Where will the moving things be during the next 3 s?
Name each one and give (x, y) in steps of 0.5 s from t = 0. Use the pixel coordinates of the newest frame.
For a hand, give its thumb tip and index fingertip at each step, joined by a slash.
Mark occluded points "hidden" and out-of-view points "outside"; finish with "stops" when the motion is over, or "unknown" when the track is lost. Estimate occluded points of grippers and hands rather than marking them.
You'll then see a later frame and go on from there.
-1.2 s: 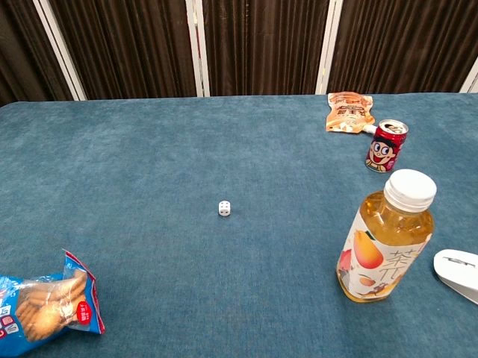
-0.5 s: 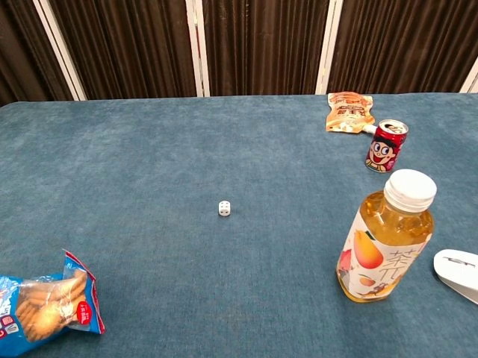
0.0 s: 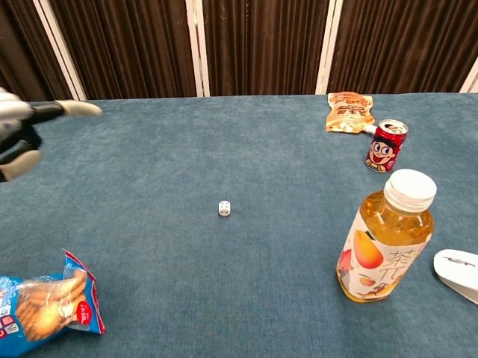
small white die: (224, 208) (224, 208) (224, 208) (224, 208) (221, 208) (212, 209) (204, 210)
robot hand: (39, 155)/(100, 111) (130, 179)/(186, 159) (162, 201)/(216, 183) (178, 218)/(230, 200) (171, 224)/(225, 204) (154, 215)/(210, 193) (140, 193)/(196, 169)

